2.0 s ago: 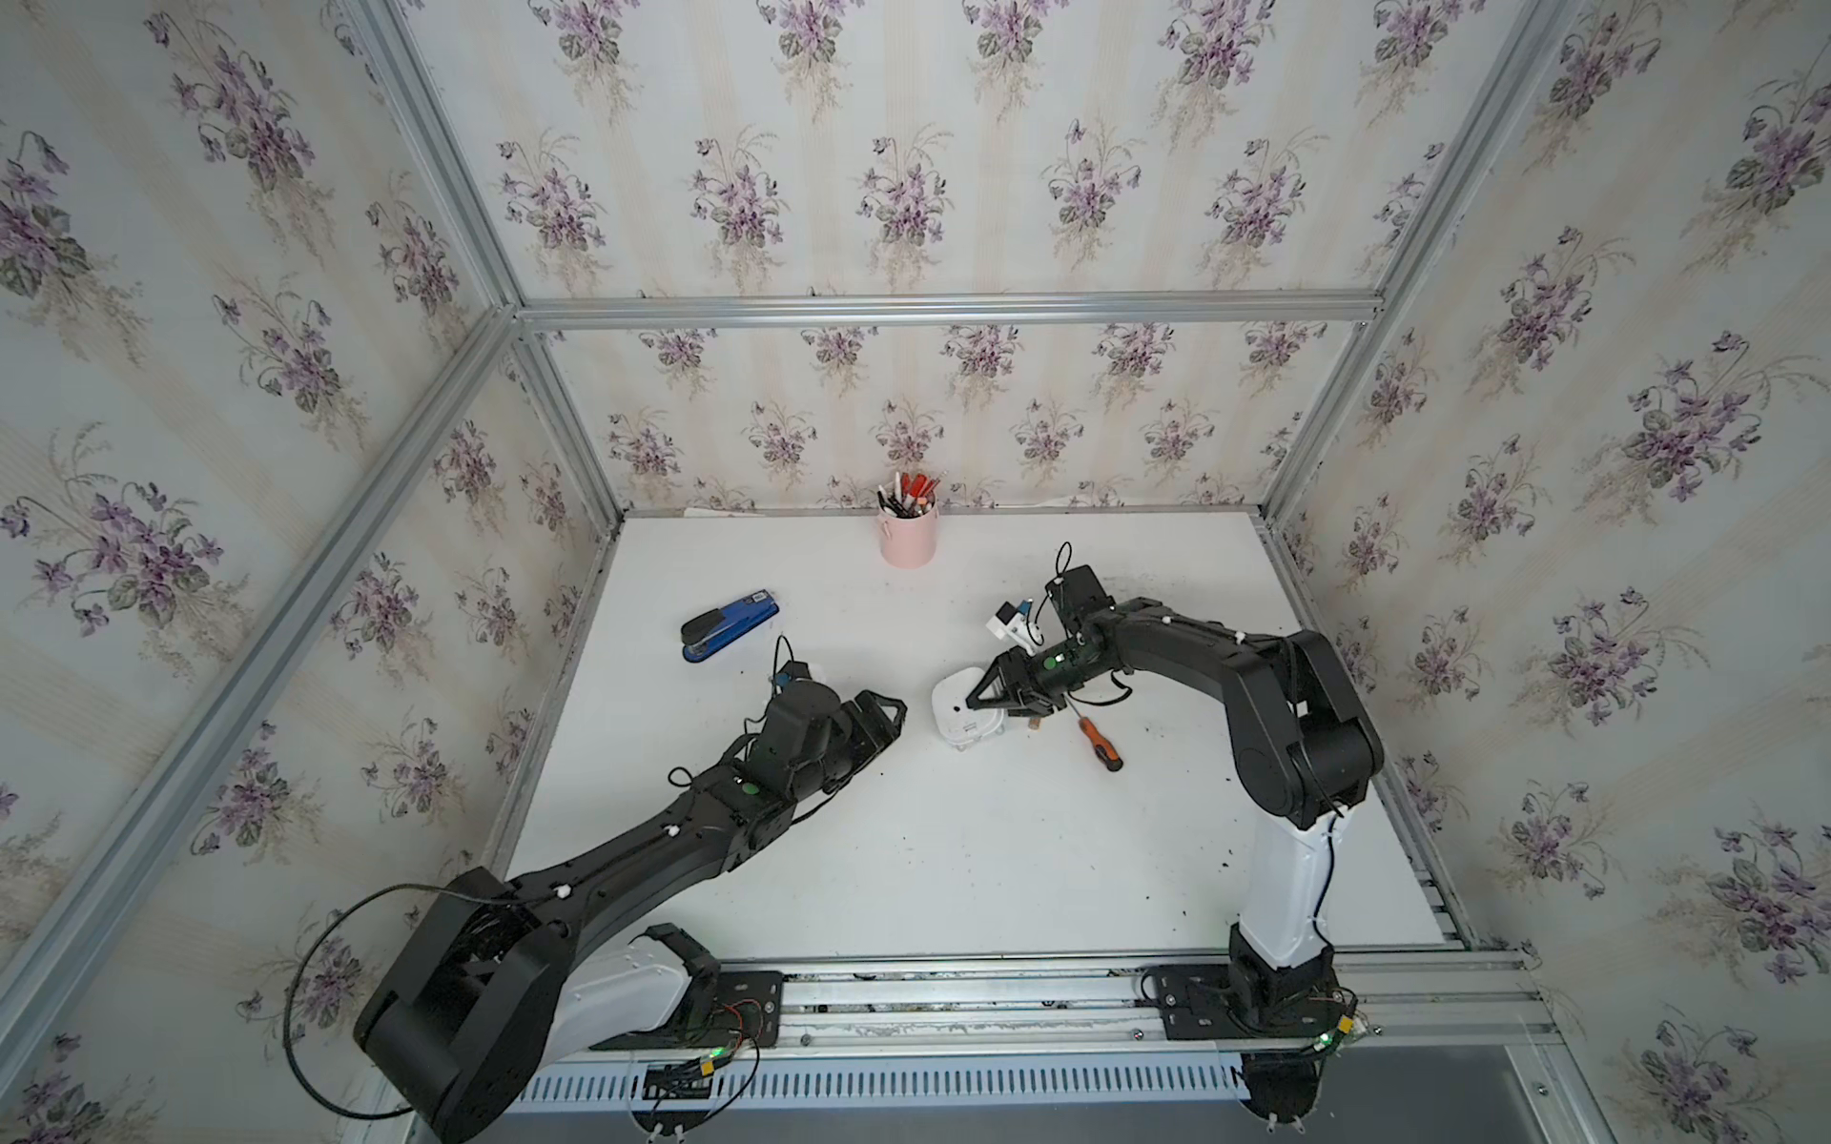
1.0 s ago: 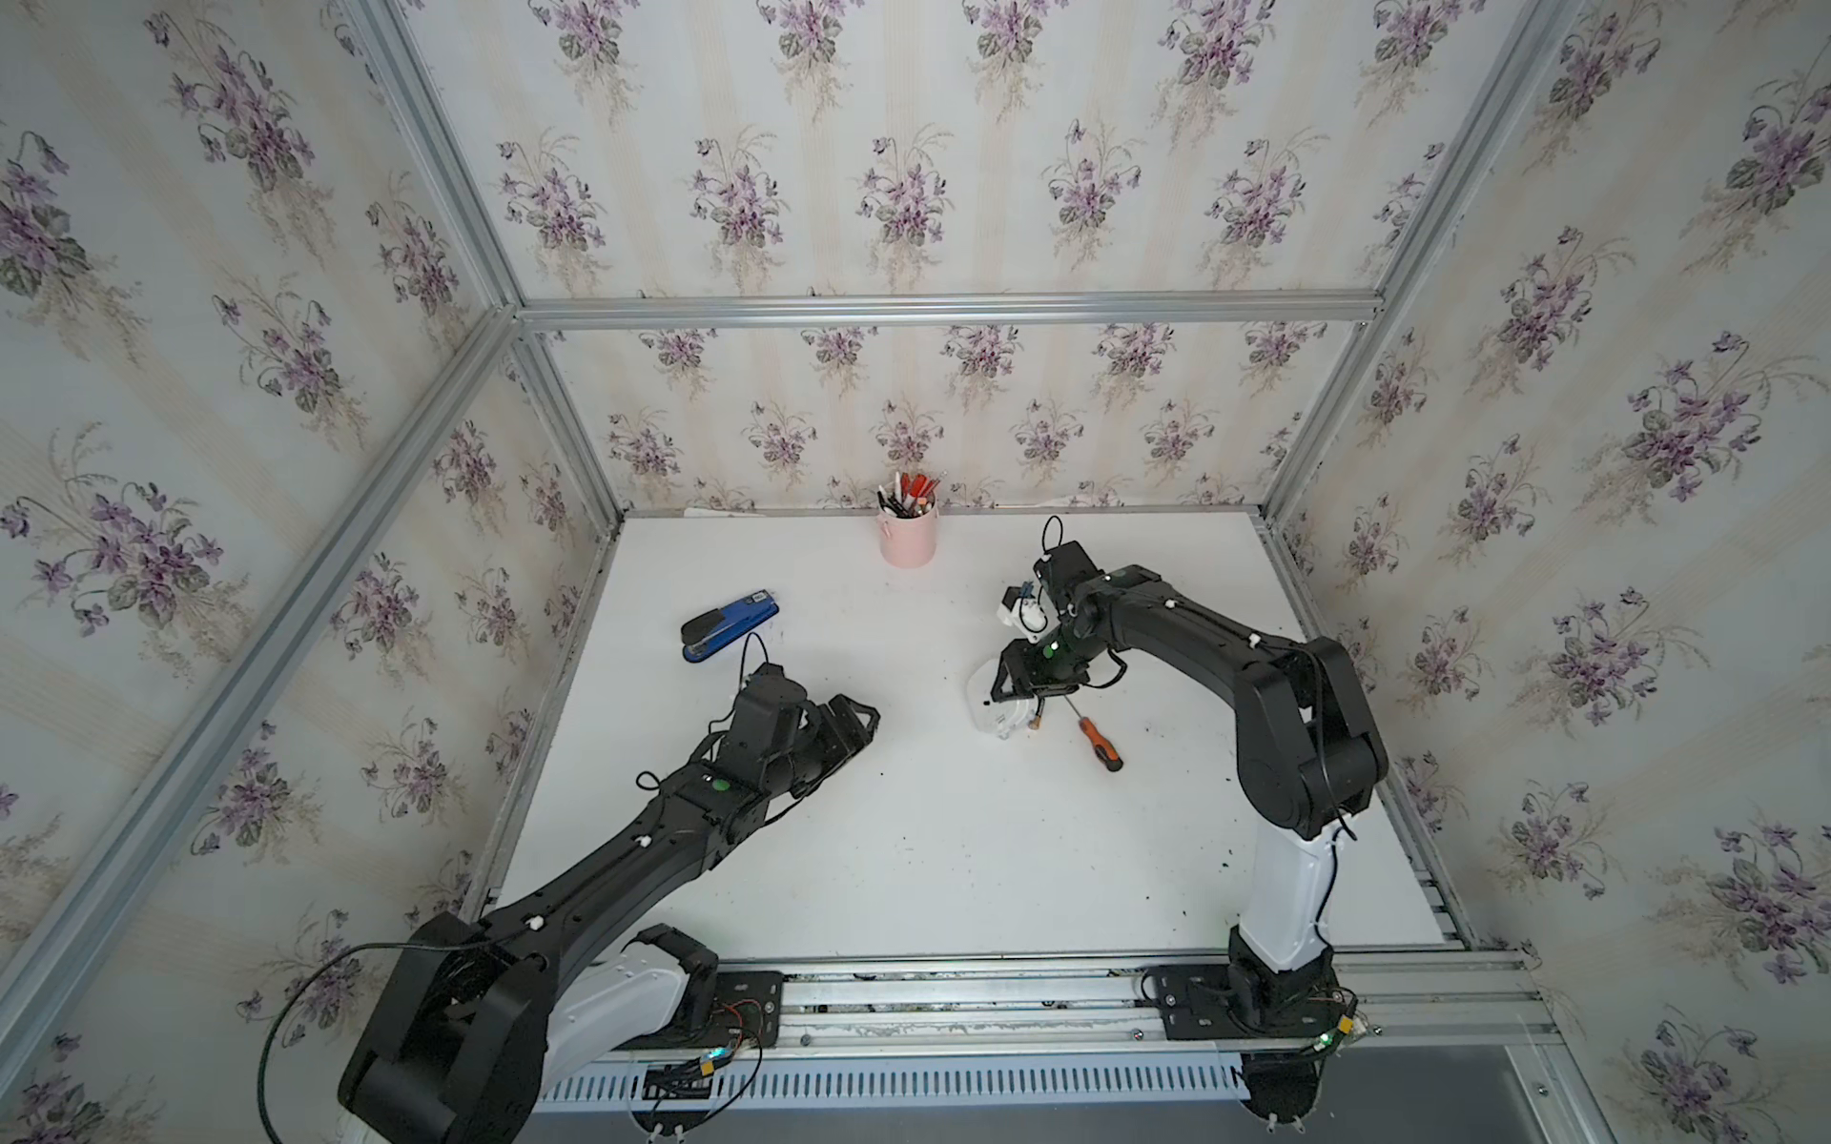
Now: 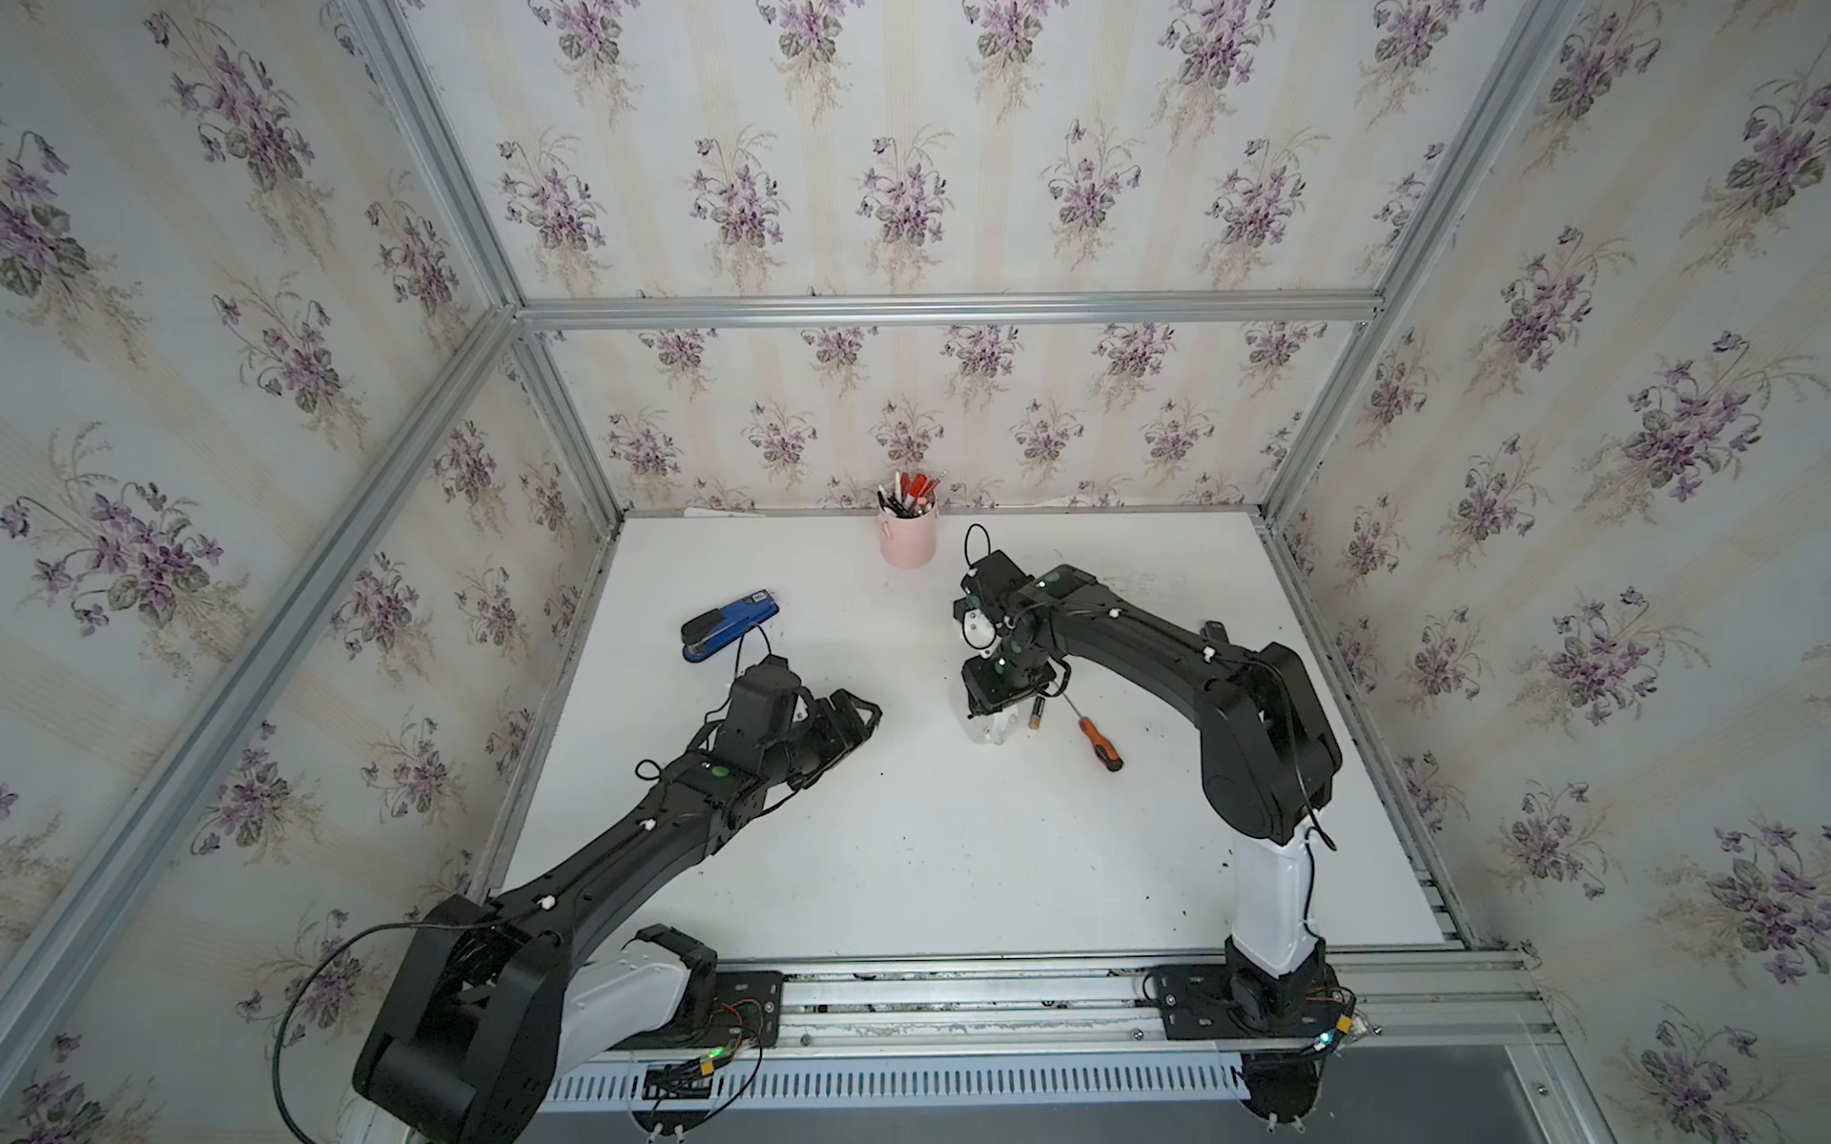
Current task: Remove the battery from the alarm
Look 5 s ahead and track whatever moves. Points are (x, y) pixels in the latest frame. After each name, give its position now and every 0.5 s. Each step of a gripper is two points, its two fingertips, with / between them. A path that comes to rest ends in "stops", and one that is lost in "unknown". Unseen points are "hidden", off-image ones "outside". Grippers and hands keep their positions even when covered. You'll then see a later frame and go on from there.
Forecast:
robot's left gripper: (841, 742)/(878, 711) (839, 740)/(876, 710) (834, 744)/(871, 714) (831, 745)/(868, 716) (826, 753)/(863, 725) (819, 761)/(857, 733) (804, 769)/(843, 741) (799, 772)/(839, 744) (796, 773)/(836, 745) (793, 776)/(833, 748) (791, 789)/(832, 760)
robot's right gripper: (974, 710)/(1001, 698) (970, 714)/(996, 696) (965, 721)/(989, 699) (965, 730)/(988, 706) (962, 743)/(987, 719) (960, 750)/(986, 725) (958, 752)/(986, 728) (953, 759)/(986, 732) (940, 765)/(978, 738) (878, 780)/(941, 751) (868, 780)/(933, 750)

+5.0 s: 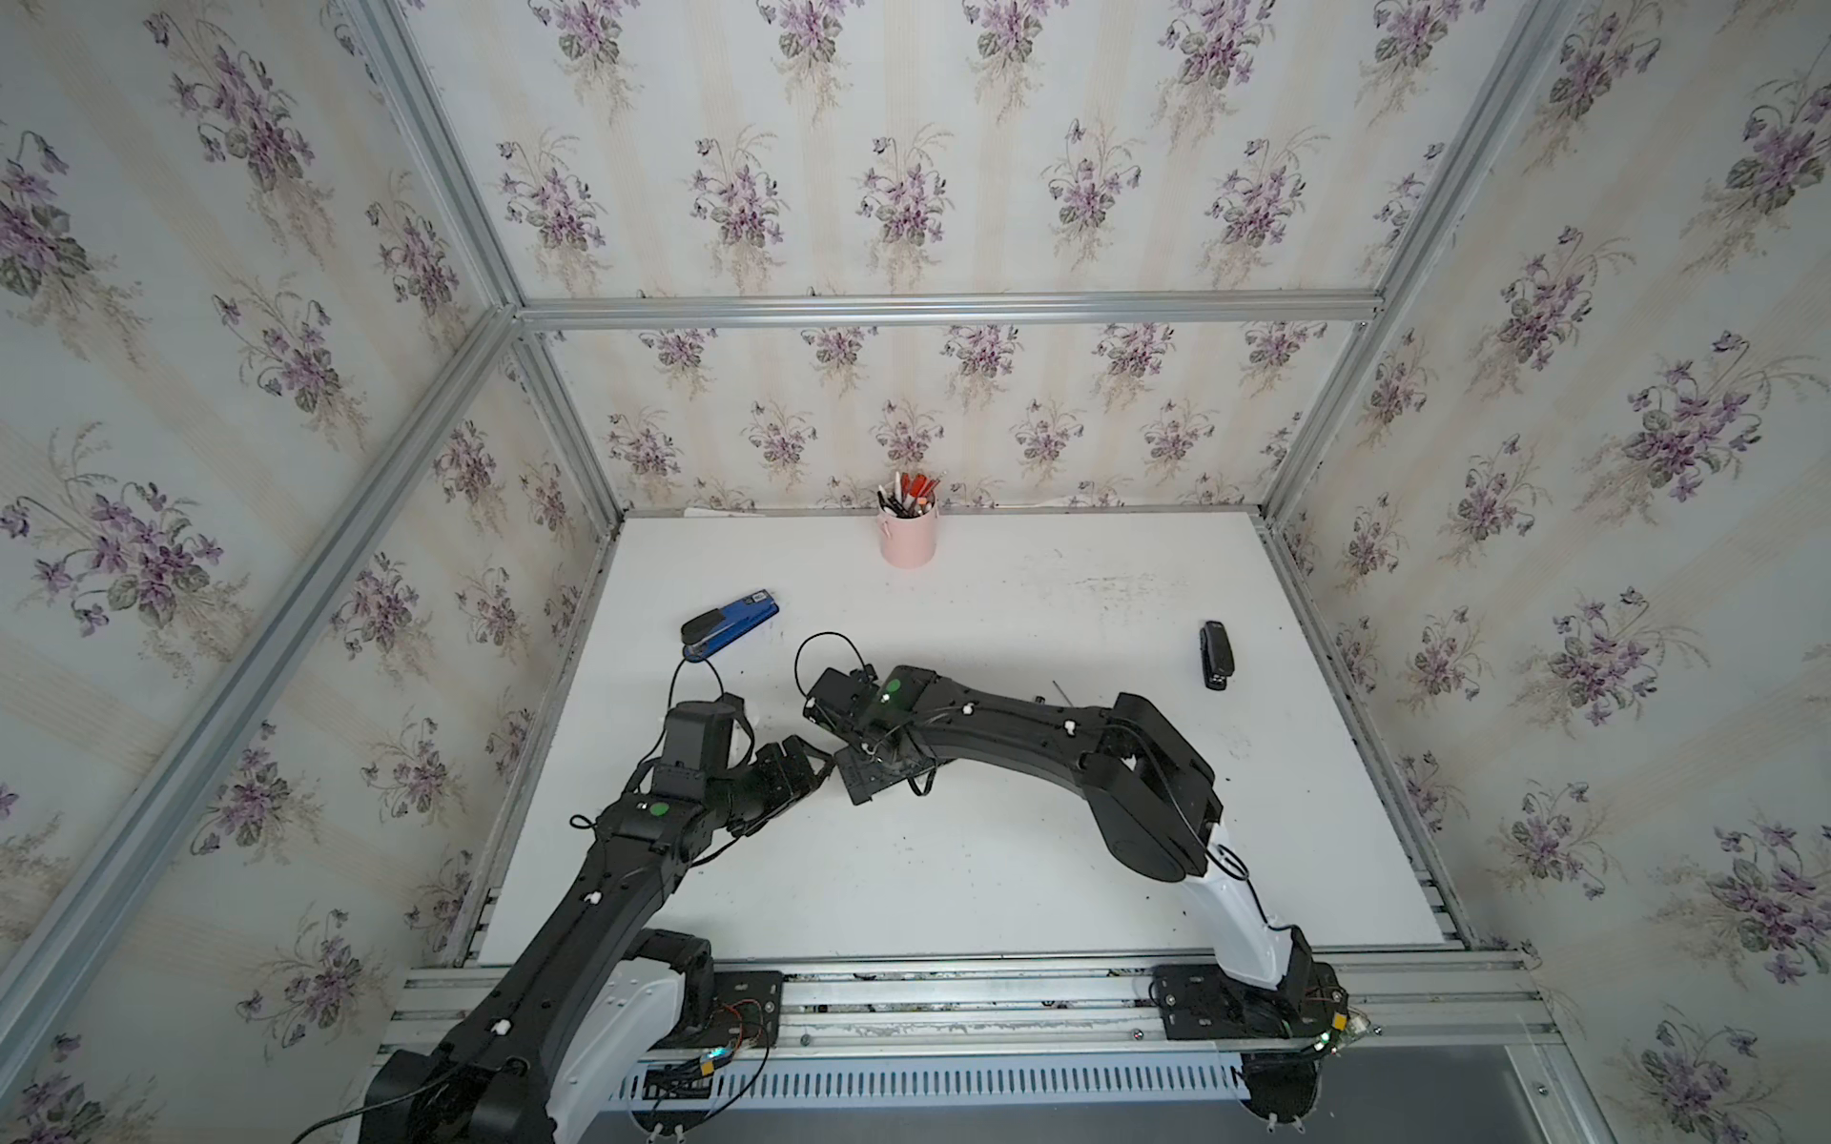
robot's left gripper: (791, 790)/(831, 761) (788, 810)/(829, 779) (788, 810)/(828, 780) (788, 808)/(828, 778) (787, 806)/(828, 777) (786, 809)/(827, 780) (786, 812)/(828, 784) (785, 814)/(828, 785) (785, 797)/(828, 768) (760, 719)/(814, 685) (631, 723)/(699, 687)
robot's right gripper: (867, 779)/(932, 750) (860, 765)/(925, 733) (860, 768)/(924, 731) (887, 755)/(912, 740) (931, 744)/(953, 725) (966, 741)/(987, 715) (948, 751)/(981, 717) (923, 763)/(965, 730) (926, 708)/(983, 695) (1057, 618)/(1116, 640) (1192, 694)/(1261, 717)

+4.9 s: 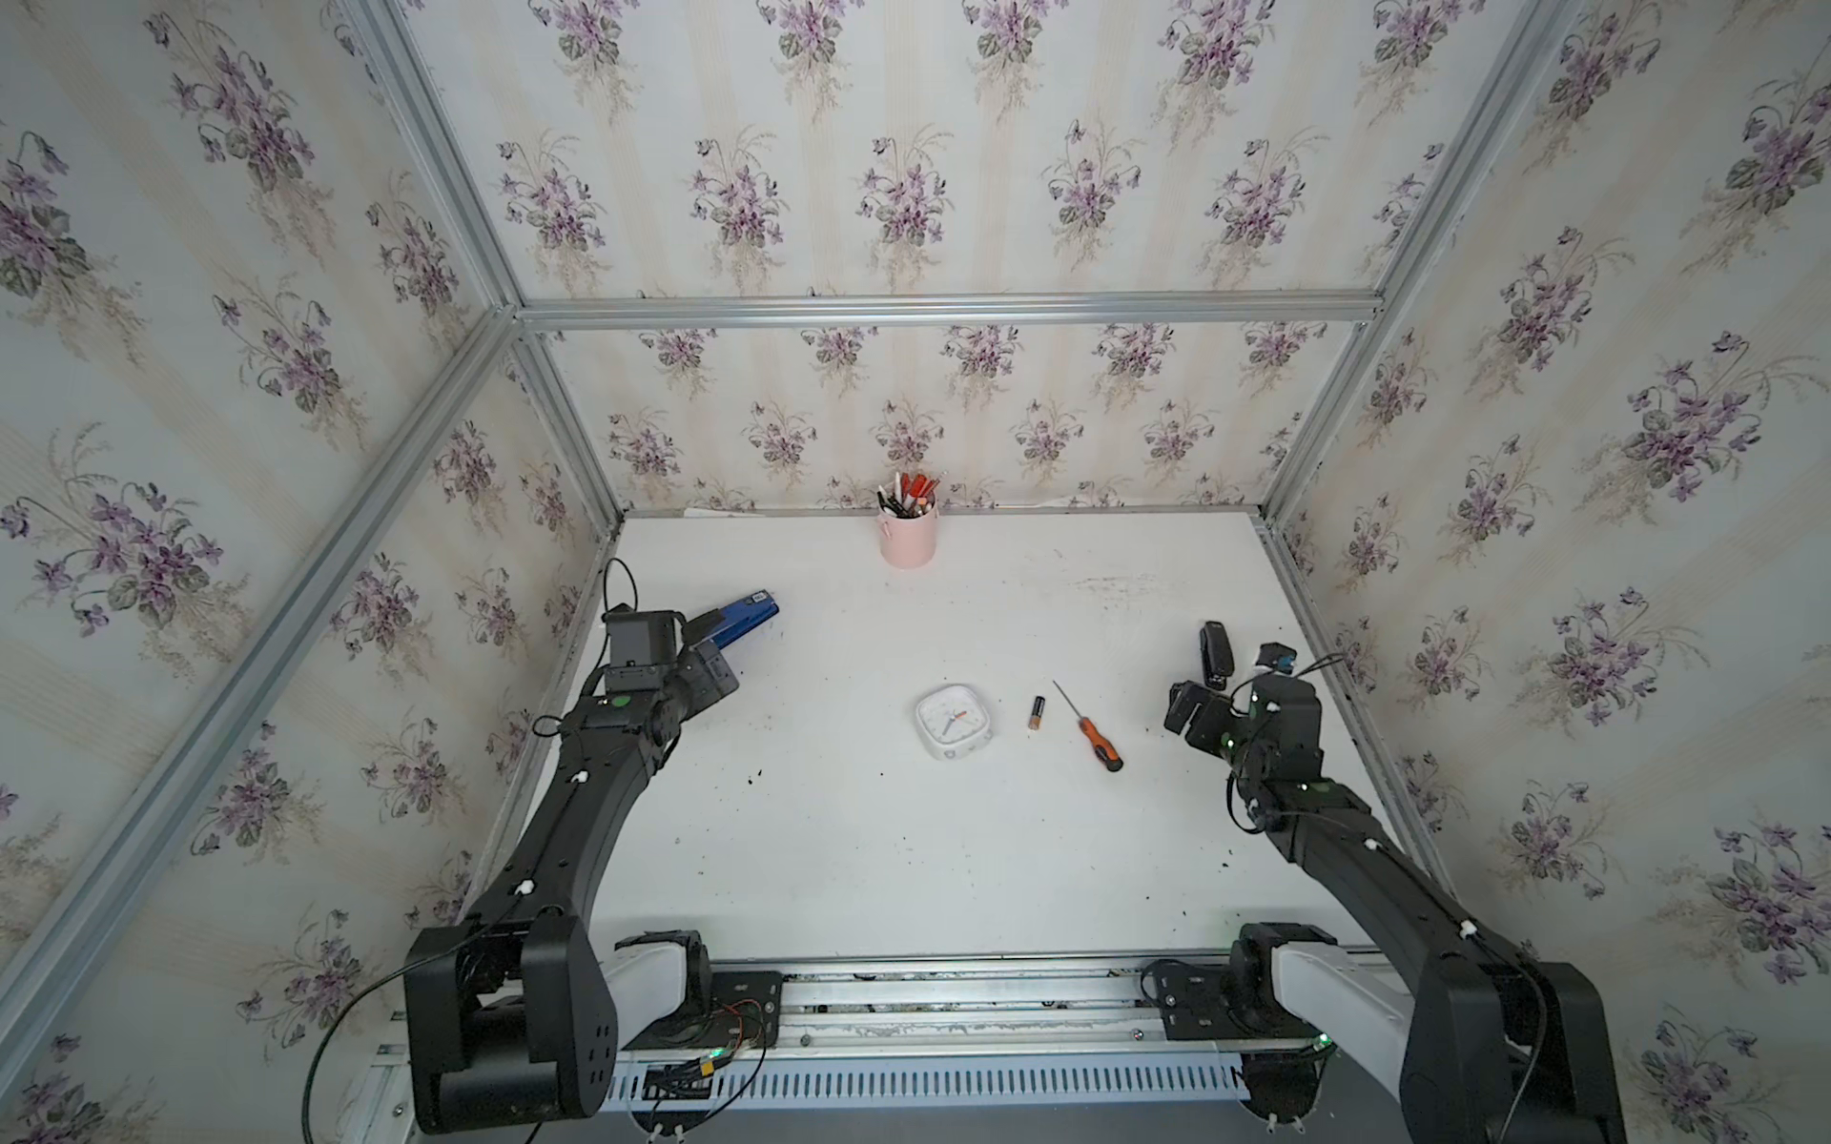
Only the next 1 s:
robot's right gripper: (1174, 687)/(1238, 713) (1202, 673)/(1272, 694) (1182, 649)/(1252, 665)

